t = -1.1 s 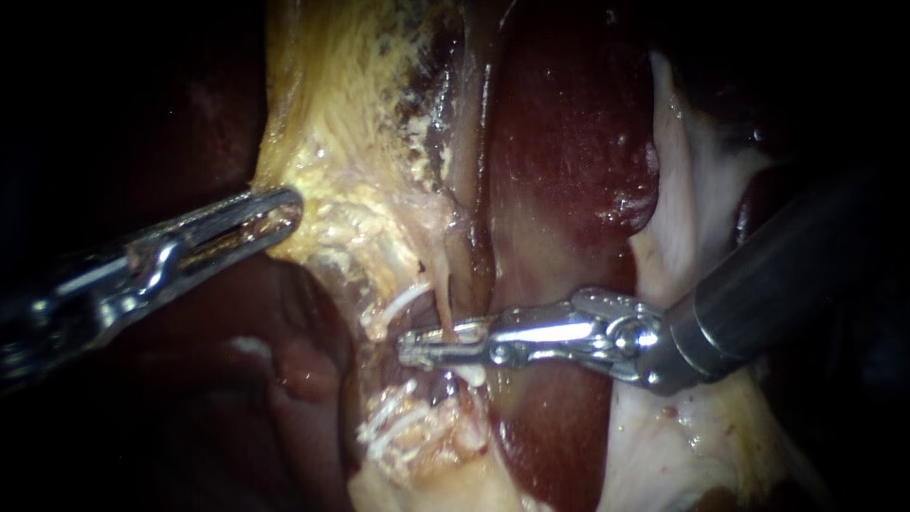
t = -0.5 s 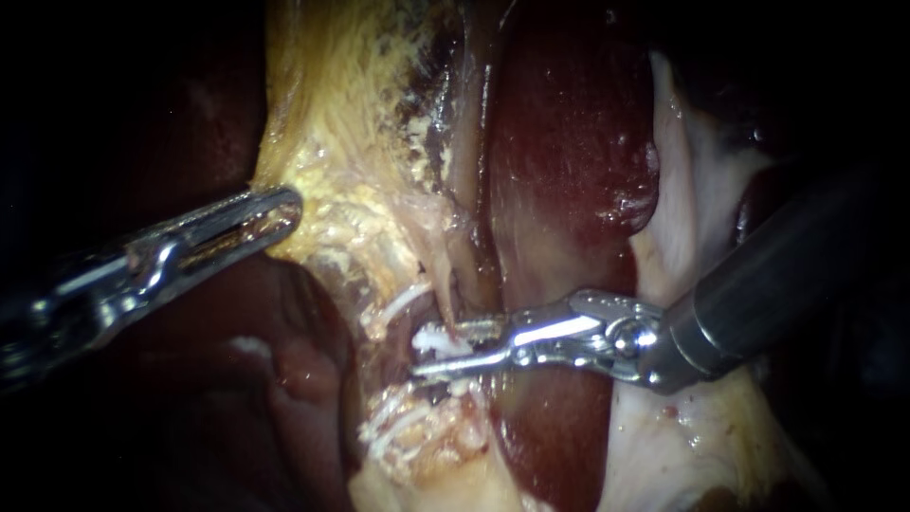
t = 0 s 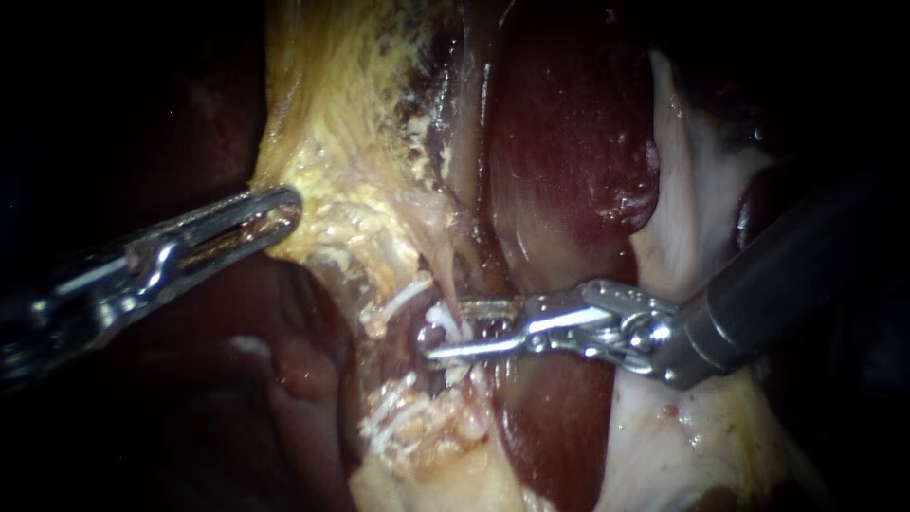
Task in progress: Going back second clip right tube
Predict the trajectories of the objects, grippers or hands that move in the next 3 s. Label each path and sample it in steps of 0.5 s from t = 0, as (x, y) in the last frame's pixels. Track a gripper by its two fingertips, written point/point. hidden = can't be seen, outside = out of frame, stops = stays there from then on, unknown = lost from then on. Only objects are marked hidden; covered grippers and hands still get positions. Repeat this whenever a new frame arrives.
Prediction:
white surgical clip: (442, 326) (437, 348) (439, 343) (440, 346) (443, 349) (458, 352) (475, 354)
yellowish gallbladder tissue: (374, 146) (374, 146) (374, 146) (374, 146) (377, 146) (404, 146) (437, 148)
left gripper: (294, 196)/(299, 215) (294, 196)/(299, 215) (294, 196)/(299, 215) (294, 196)/(299, 215) (300, 195)/(304, 213) (352, 194)/(357, 212) (418, 196)/(422, 215)
right gripper: (434, 309)/(427, 356) (409, 337)/(391, 394) (454, 299)/(451, 363) (507, 261)/(510, 345) (544, 239)/(552, 335) (553, 239)/(562, 336) (555, 239)/(563, 336)

